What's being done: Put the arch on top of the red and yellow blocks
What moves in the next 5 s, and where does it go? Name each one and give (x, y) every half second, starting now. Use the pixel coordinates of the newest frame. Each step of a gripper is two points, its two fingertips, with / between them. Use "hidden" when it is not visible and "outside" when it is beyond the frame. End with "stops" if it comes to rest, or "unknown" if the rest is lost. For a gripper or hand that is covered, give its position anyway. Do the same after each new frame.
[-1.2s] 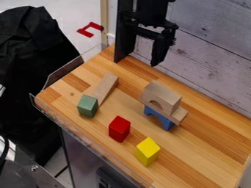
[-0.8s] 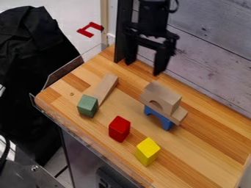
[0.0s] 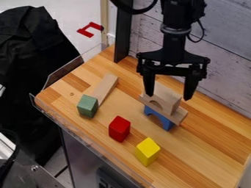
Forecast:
natural wooden arch block: (162, 98) (162, 98) (162, 98) (162, 98) (162, 98) (162, 97) (163, 97) (163, 95) (155, 91) (140, 101) (133, 112)
black robot gripper: (150, 96)/(186, 100) (154, 100)/(184, 95) (158, 105)/(182, 91) (158, 105)/(178, 88) (156, 103)/(174, 87) (156, 101)/(172, 87) (157, 99)/(170, 87) (157, 96)/(168, 85) (148, 93)/(160, 81) (131, 102)/(145, 91) (123, 112)/(139, 101)

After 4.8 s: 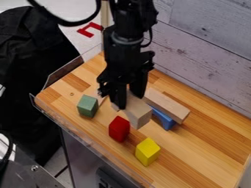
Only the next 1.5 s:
natural wooden arch block: (131, 109) (135, 116) (136, 122) (137, 127)
black robot gripper: (121, 109)/(138, 98) (125, 117)/(141, 106) (126, 122)/(143, 111) (128, 128)/(144, 117)

